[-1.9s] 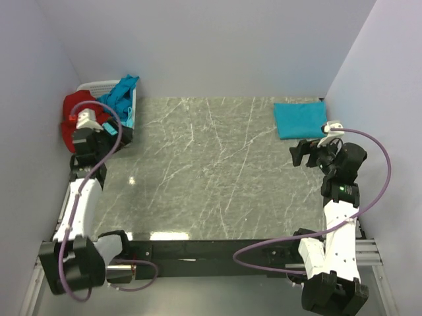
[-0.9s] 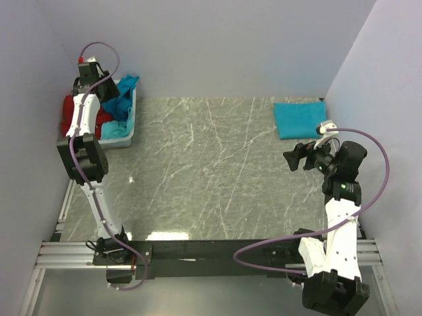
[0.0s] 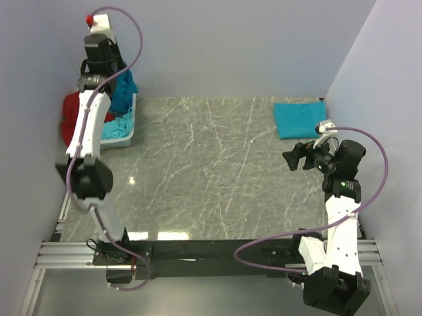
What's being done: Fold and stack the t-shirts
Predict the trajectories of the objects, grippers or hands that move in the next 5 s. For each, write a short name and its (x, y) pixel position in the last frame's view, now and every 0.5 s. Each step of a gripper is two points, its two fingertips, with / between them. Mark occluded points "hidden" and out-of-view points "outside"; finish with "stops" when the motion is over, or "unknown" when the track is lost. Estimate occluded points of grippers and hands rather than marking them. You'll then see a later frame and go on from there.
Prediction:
teal t-shirt: (121, 90) (179, 90) (231, 134) (219, 148) (213, 154) (212, 155) (212, 155) (212, 155) (212, 152) (213, 114) (202, 184)
robot's left gripper: (116, 55)/(116, 55) (172, 14)/(172, 14) (204, 46)/(204, 46) (190, 99)/(209, 104) (177, 132)/(196, 144) (183, 151)/(197, 160) (200, 160)/(211, 170) (207, 156)/(211, 159) (207, 156)/(207, 156) (170, 96)/(170, 96) (159, 168)/(174, 182)
robot's right gripper: (284, 152)/(303, 146) (283, 153)/(302, 146) (284, 153)/(302, 146) (280, 157)/(298, 149) (274, 164)/(289, 154) (250, 161)/(260, 152) (236, 161)/(243, 157) (236, 163)/(240, 162) (239, 161)/(239, 161) (258, 83)/(258, 83) (270, 202)/(275, 186)

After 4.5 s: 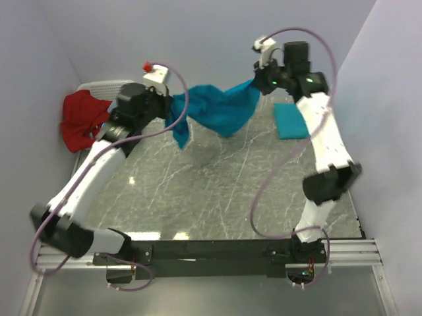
teal t-shirt: (214, 109) (203, 184) (200, 187) (200, 187) (200, 187) (200, 187) (200, 182) (204, 98) (225, 151) (213, 168) (215, 168)
robot's left gripper: (174, 99)/(174, 99) (158, 163)/(174, 177) (172, 167)/(188, 170) (163, 167)/(178, 168) (166, 179)/(177, 180) (172, 182)/(177, 182) (174, 180)/(174, 180) (153, 97)/(153, 97) (138, 119)/(138, 119) (181, 122)/(184, 122) (164, 113)/(182, 118)
robot's right gripper: (252, 84)/(252, 84) (269, 195)/(275, 179) (250, 174)/(255, 165) (224, 143)/(231, 139) (224, 150)/(231, 146) (222, 152)/(228, 150) (225, 150)/(225, 150) (245, 77)/(245, 77) (322, 94)/(322, 94) (267, 108)/(271, 106) (261, 156)/(266, 142)

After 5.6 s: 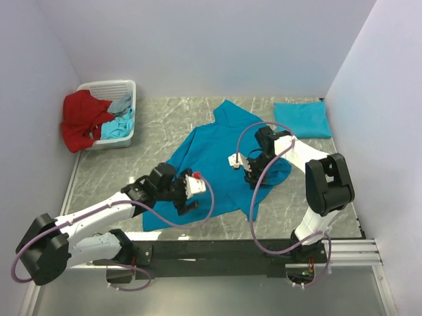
teal t-shirt: (218, 168) (218, 167) (219, 149) (221, 131) (195, 109) (214, 165) (216, 171) (216, 171) (219, 176) (224, 184) (226, 186)
robot's left gripper: (194, 186)/(198, 206) (190, 205)/(190, 224) (190, 211)/(190, 211) (167, 120)/(167, 120) (154, 109)/(154, 109) (185, 191)/(187, 217) (178, 166)/(193, 180) (158, 159)/(179, 169) stops
robot's right gripper: (251, 189)/(248, 178) (251, 188)/(250, 183) (253, 184)/(253, 184) (258, 84)/(258, 84) (290, 104)/(290, 104) (294, 196)/(300, 180) (266, 174)/(268, 168) (258, 146)/(258, 145) (262, 169)/(262, 169) (261, 164)/(266, 161) (260, 140)/(264, 139)

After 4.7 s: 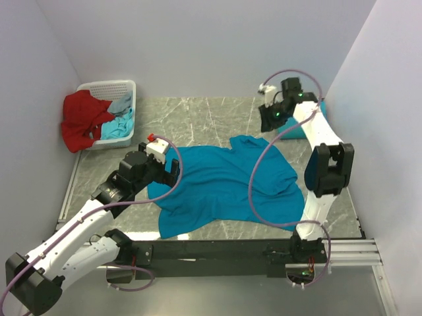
teal t-shirt: (226, 186) (226, 186) (226, 186) (226, 186) (226, 186) (226, 182) (225, 181) (225, 181) (217, 164) (209, 130) (226, 142)
robot's left gripper: (160, 158)/(180, 169) (160, 160)/(181, 170) (160, 160)/(181, 171) (160, 160)/(181, 171) (155, 156)/(176, 164) (147, 148)/(160, 146) (144, 150)/(153, 149) (149, 148)/(149, 148) (147, 128)/(147, 128) (90, 71)/(90, 71) (25, 83)/(25, 83)
robot's right gripper: (262, 132)/(267, 130) (259, 144)/(263, 143) (261, 145)/(265, 145) (261, 146)/(263, 146) (262, 138)/(262, 138) (266, 112)/(266, 112) (264, 110)/(264, 110) (264, 111)/(264, 111) (267, 105)/(267, 105) (326, 52)/(326, 52) outside

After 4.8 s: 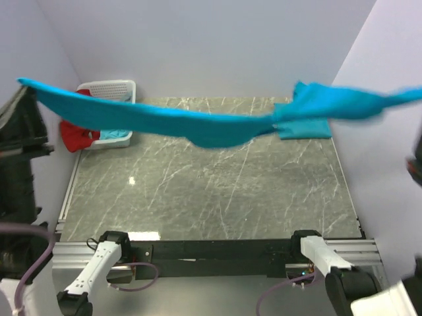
teal t-shirt: (221, 117) (234, 181) (228, 176) (221, 166) (217, 165) (214, 165) (214, 166) (214, 169) (214, 170) (214, 173) (214, 175)
robot's left gripper: (30, 81)/(30, 81) (84, 83)/(84, 83) (153, 122)/(153, 122) (156, 113)/(156, 113) (150, 110)/(150, 110) (151, 115)/(151, 115) (148, 111)/(148, 111) (145, 116)/(145, 116) (144, 119)/(144, 119) (143, 123)/(143, 123) (136, 128)/(149, 128)
robot's right gripper: outside (369, 51)/(369, 51) (279, 93)/(279, 93) (262, 98)/(262, 98) (264, 94)/(264, 94) (263, 107)/(263, 107) (266, 111)/(266, 111) (267, 118)/(267, 118) (267, 125)/(267, 125) (268, 128)/(268, 128) (268, 132)/(268, 132)

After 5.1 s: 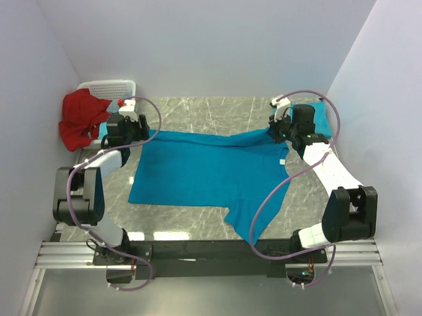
robot's left gripper: (135, 126)/(149, 127) (131, 117)/(146, 117) (121, 113)/(139, 113) (125, 133)/(142, 134) (130, 140)/(147, 142) (130, 140)/(147, 143) (132, 140)/(149, 143) (134, 141)/(150, 144) stops
robot's right gripper: (268, 132)/(268, 132) (267, 148)/(267, 148) (256, 167)/(256, 167) (254, 165)/(254, 165) (249, 164)/(249, 164) (251, 179)/(254, 171) (238, 159)/(243, 156) (237, 158)/(242, 155) (240, 155)/(240, 155) (236, 160)/(236, 160) (237, 161)/(237, 161)

